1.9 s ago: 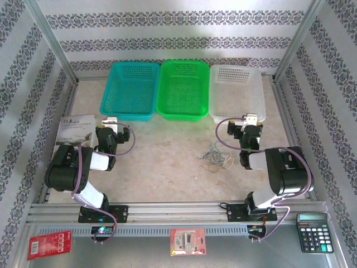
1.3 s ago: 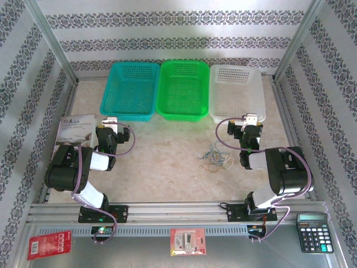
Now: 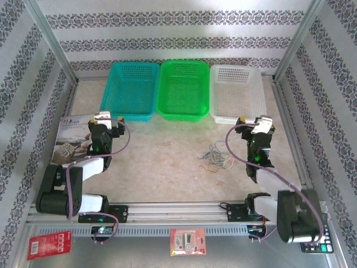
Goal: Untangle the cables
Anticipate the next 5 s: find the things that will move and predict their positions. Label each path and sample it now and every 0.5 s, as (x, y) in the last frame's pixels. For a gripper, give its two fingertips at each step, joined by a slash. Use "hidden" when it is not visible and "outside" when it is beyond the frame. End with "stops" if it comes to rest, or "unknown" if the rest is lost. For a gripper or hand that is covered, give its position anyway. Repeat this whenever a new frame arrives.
white cable: (221, 157) (221, 157) (221, 157) (221, 157) (221, 157) (221, 157) (213, 155) (201, 155) (192, 157) stops
blue cable: (215, 155) (215, 155) (215, 155) (215, 155) (215, 155) (215, 155) (209, 154) (200, 156) (194, 157) stops
yellow cable: (224, 160) (224, 160) (224, 160) (224, 160) (224, 160) (224, 160) (212, 147) (200, 140) (192, 130) (212, 112) (234, 98)
yellow cable: (219, 161) (219, 161) (219, 161) (219, 161) (219, 161) (219, 161) (212, 160) (202, 165) (197, 166) stops
robot's left gripper: (98, 119)/(119, 118) (98, 110)/(118, 105) (128, 126)/(147, 123) (147, 130)/(166, 129) (149, 129)/(168, 129) (149, 130)/(169, 129) (157, 131)/(174, 132) (173, 132)/(187, 136) (188, 137)/(196, 140) (186, 138)/(193, 140) (180, 132)/(190, 135)
robot's right gripper: (244, 118)/(264, 123) (244, 116)/(257, 122) (222, 144)/(233, 146) (226, 146)/(235, 149) (230, 149)/(234, 150) (229, 149)/(230, 149) (211, 131)/(212, 132) (200, 122)/(200, 122) (196, 117)/(196, 117) (227, 84)/(227, 84) (247, 83)/(247, 83)

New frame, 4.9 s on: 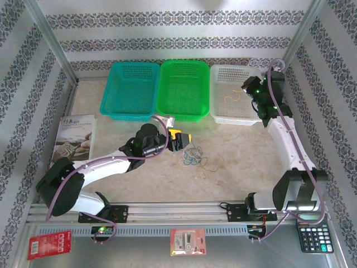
yellow cable: (234, 95) (233, 108) (232, 111) (232, 111) (232, 111) (232, 111) (232, 111) (232, 111) (232, 111) hidden hidden
yellow cable: (209, 165) (209, 165) (209, 165) (209, 165) (209, 165) (209, 165) (209, 165) (205, 160) (201, 152) (199, 135) (199, 115)
robot's left gripper: (181, 133)/(191, 136) (175, 132)/(187, 135) (173, 133)/(186, 135) (169, 135)/(183, 138) (171, 138)/(185, 140) (175, 138)/(189, 141) (176, 137)/(189, 140) (176, 137)/(190, 140) (183, 139)/(196, 142) (190, 135)/(201, 139) (195, 135)/(200, 137)
robot's right gripper: (248, 81)/(248, 81) (237, 92)/(243, 97) (227, 97)/(234, 102) (218, 142)/(226, 145) (223, 154)/(230, 156) (222, 159)/(228, 161) (220, 160)/(226, 162) (217, 152)/(217, 152) (204, 135)/(205, 135) (198, 121)/(198, 121) (194, 113)/(194, 113)

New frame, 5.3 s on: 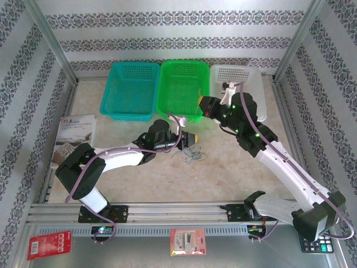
white cable: (191, 155) (191, 155) (191, 155) (191, 155) (191, 155) (191, 155) (191, 155) (191, 154) (191, 147) (189, 143) (187, 143)
blue cable: (191, 152) (191, 152) (191, 152) (191, 152) (191, 152) (191, 152) (191, 152) (191, 152) (192, 148) (191, 145) (188, 145)
yellow cable: (199, 104) (214, 107) (228, 107) stops
yellow cable: (192, 161) (192, 161) (192, 161) (192, 161) (192, 161) (192, 161) (192, 161) (192, 160) (191, 156) (188, 153) (187, 153)
robot's left gripper: (196, 137)/(198, 137) (194, 136)/(195, 136) (187, 132)/(193, 135) (174, 132)/(186, 135) (168, 145)/(179, 146) (169, 142)/(181, 143) (170, 142)/(182, 143) (170, 142)/(182, 142) (167, 142)/(180, 143) (169, 133)/(182, 137) (171, 135)/(184, 139)
robot's right gripper: (200, 99)/(200, 99) (230, 84)/(230, 84) (245, 78)/(246, 78) (231, 87)/(239, 91) (200, 113)/(209, 114) (199, 143)/(208, 143) (195, 150)/(204, 149) (198, 147)/(198, 147) (196, 133)/(196, 133) (194, 121)/(194, 121) (189, 128)/(189, 128)

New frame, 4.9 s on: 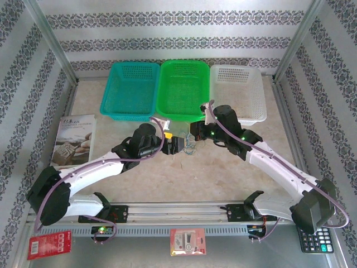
white cable: (187, 143) (186, 144) (185, 145) (185, 142) (186, 137) (189, 131) (185, 140) (185, 139) (184, 135) (184, 128) (184, 125)
blue cable: (189, 145) (187, 147) (186, 149) (186, 149) (186, 149) (187, 146) (186, 150) (186, 150) (185, 147) (183, 144) (180, 144)
robot's left gripper: (173, 135)/(185, 140) (171, 137)/(183, 139) (178, 139)/(180, 139) (177, 143)/(177, 143) (174, 147)/(174, 147) (173, 149)/(173, 149) (164, 143)/(177, 145) (170, 150)/(180, 152) (177, 153)/(184, 155) (181, 153)/(181, 153) (174, 156)/(174, 156)
robot's right gripper: (189, 127)/(190, 127) (187, 130)/(187, 130) (187, 129)/(187, 129) (189, 116)/(189, 116) (198, 96)/(198, 96) (202, 86)/(202, 86) (191, 104)/(191, 105) (189, 100)/(189, 100) (187, 100)/(187, 100) (191, 84)/(191, 84) (202, 69)/(202, 69)

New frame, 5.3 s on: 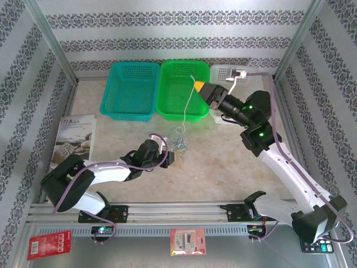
white cable: (184, 123) (180, 130) (178, 134) (177, 133) (181, 129) (191, 118) (199, 104) (196, 98) (190, 107) (186, 108) (183, 107)
blue cable: (179, 145) (180, 145) (180, 145) (179, 146) (180, 147) (182, 149) (179, 153) (179, 153) (181, 155) stops
yellow cable: (179, 157) (180, 158) (181, 158) (181, 158) (181, 158) (181, 158) (179, 161) (177, 166) (175, 169) stops
robot's left gripper: (171, 155)/(174, 155) (159, 148)/(172, 152) (166, 141)/(180, 147) (172, 145)/(184, 150) (181, 147)/(181, 147) (180, 149)/(180, 149) (174, 156)/(174, 156) (172, 158)/(172, 158) (168, 156)/(173, 157) (158, 143)/(172, 148) (166, 131)/(180, 138)
robot's right gripper: (195, 84)/(195, 84) (187, 100)/(187, 100) (181, 105)/(181, 105) (177, 104)/(177, 103) (179, 99)/(179, 99) (207, 62)/(207, 62) (234, 25)/(234, 25) outside (217, 32)/(217, 32) (216, 25)/(216, 25) (203, 24)/(203, 24)

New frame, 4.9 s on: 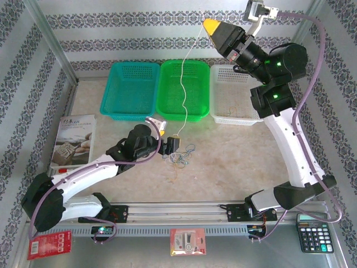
white cable: (184, 107) (181, 111) (181, 115) (179, 115) (179, 119) (177, 122) (172, 125) stops
blue cable: (180, 156) (182, 155) (181, 153) (177, 153) (174, 155) stops
robot's left gripper: (164, 132)/(179, 139) (176, 133)/(176, 133) (172, 118)/(172, 118) (171, 113)/(171, 113) (168, 126)/(171, 127) (158, 128)/(174, 135) (161, 104)/(179, 112) (164, 106)/(176, 111) (175, 118)/(176, 118) (172, 100)/(173, 101) (172, 91)/(172, 91)
robot's right gripper: (205, 23)/(205, 23) (198, 28)/(198, 28) (198, 51)/(198, 51) (196, 57)/(196, 57) (196, 55)/(196, 55) (195, 52)/(195, 52) (179, 74)/(179, 74) (173, 83)/(173, 83) (177, 75)/(177, 75) (185, 101)/(190, 104) (178, 142)/(187, 140)

